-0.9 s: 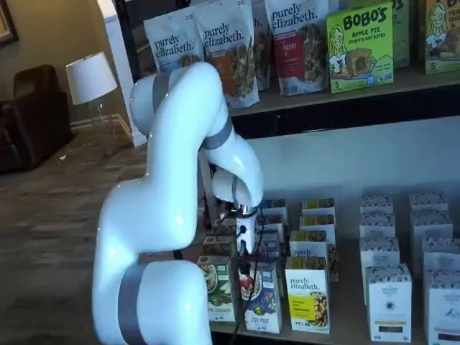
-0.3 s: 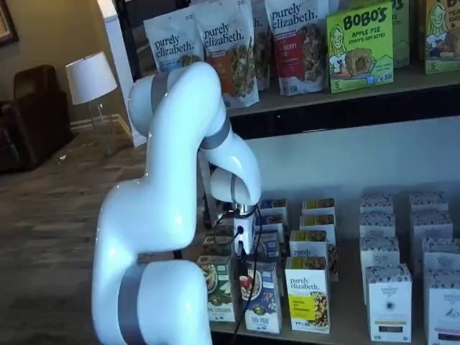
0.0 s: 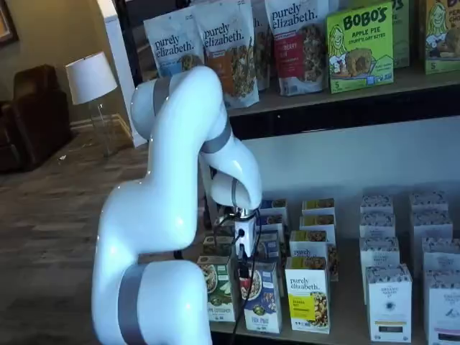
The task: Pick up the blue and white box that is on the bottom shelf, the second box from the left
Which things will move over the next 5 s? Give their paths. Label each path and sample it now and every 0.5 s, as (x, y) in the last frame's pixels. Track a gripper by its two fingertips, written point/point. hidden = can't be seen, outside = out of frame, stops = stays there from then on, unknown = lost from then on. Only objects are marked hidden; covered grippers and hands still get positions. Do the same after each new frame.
blue and white cereal box: (261, 296) (261, 296) (261, 296) (261, 296) (261, 296) (261, 297) (260, 297) (260, 298) (260, 299) (258, 301) (252, 302)
gripper: (245, 275)/(250, 254) (247, 275)/(253, 254) (250, 273)/(255, 253) (254, 276)/(259, 256) (256, 281)/(261, 262) (255, 287)/(260, 268) (255, 286)/(260, 271) (255, 286)/(259, 272) (256, 286)/(259, 274) (255, 287)/(258, 275) (249, 286)/(252, 274)

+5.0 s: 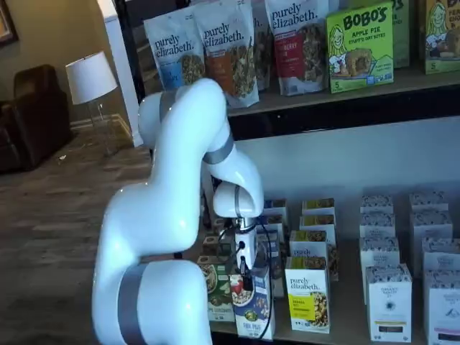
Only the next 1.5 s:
blue and white cereal box: (252, 302) (244, 301) (235, 300) (228, 296)
gripper: (249, 286)/(252, 274) (241, 286)/(245, 274) (231, 284)/(235, 271) (222, 280)/(227, 267)

